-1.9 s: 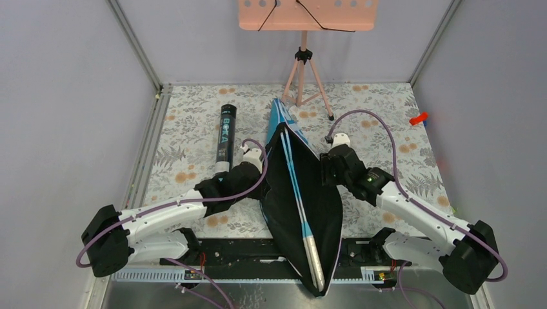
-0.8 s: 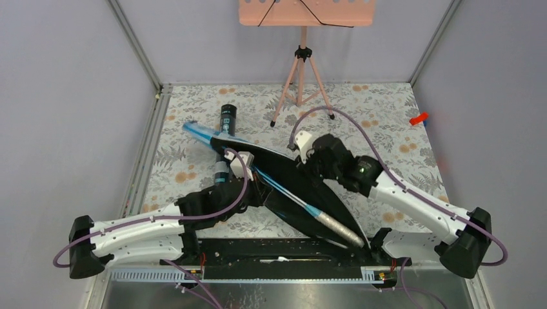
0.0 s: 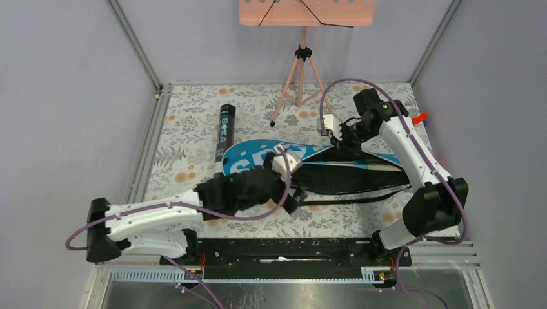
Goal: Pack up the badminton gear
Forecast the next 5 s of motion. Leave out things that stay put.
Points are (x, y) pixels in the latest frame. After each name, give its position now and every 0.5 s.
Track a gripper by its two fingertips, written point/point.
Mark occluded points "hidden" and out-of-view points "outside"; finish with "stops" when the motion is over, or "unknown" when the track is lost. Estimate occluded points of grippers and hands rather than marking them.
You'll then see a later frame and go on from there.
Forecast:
blue racket bag: (315, 169) (326, 171) (333, 172) (331, 171) (330, 165) (336, 166) stops
blue badminton racket: hidden hidden (327, 170) (326, 168) (325, 159) (325, 164) stops
robot's left gripper: (287, 173)/(306, 194) (266, 127)/(267, 159) (255, 171)/(253, 200) (251, 169)/(255, 194) (253, 164)/(253, 166) (259, 171)/(260, 175) (269, 177)/(270, 181) (269, 177)/(270, 181) (267, 180)/(268, 184) stops
robot's right gripper: (336, 155)/(336, 155) (343, 160)/(343, 160) (342, 153)/(342, 153) (342, 153)/(342, 153) (342, 152)/(342, 152) (326, 163)/(336, 141) (306, 178)/(324, 163) (308, 173)/(328, 159) (309, 181)/(327, 166) (286, 186)/(299, 167) (276, 180)/(291, 164)

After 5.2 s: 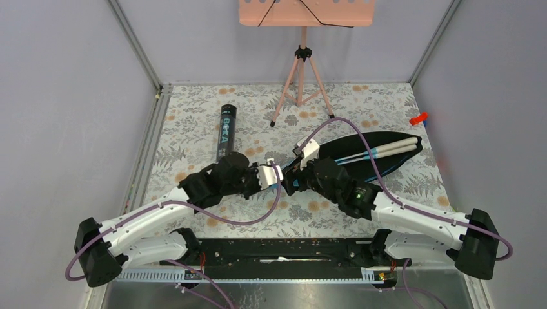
blue racket bag: (337, 163) (337, 163) (337, 164) (337, 164) (338, 164) (338, 166) (336, 165) (319, 166) (308, 167) stops
robot's left gripper: (267, 181)/(268, 185) (269, 180)/(270, 184) (270, 181)/(270, 185) (269, 181)/(270, 185) (272, 178)/(273, 182) (270, 179)/(271, 183) (267, 177)/(267, 181) (254, 173)/(254, 177) (245, 176)/(245, 180) (241, 177)/(242, 181) (242, 179)/(242, 183)
robot's right gripper: (278, 176)/(296, 163) (286, 175)/(299, 167) (285, 176)/(294, 168) (287, 174)/(287, 174) (298, 174)/(298, 174) (301, 176)/(301, 176) (299, 177)/(299, 177) (324, 172)/(324, 172) (364, 168)/(364, 168) (397, 157)/(397, 157) (408, 161)/(408, 161)

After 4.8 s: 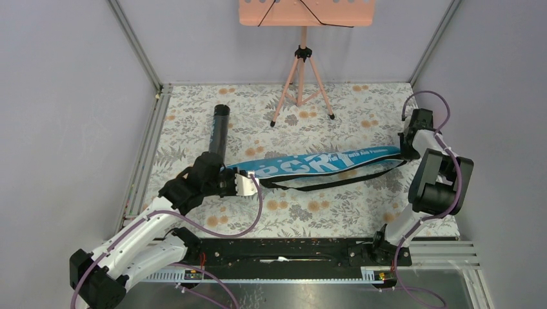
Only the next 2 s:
blue racket bag: (309, 166) (305, 166) (303, 171) (300, 178) (298, 180)
robot's left gripper: (242, 178)/(242, 182) (243, 178)/(243, 182) (239, 179)/(239, 200) (250, 158)/(257, 186) (247, 86)/(273, 84)
robot's right gripper: (411, 160)/(411, 160) (403, 154)/(403, 154) (410, 145)/(425, 141) (405, 120)/(431, 123) (393, 155)/(413, 168)

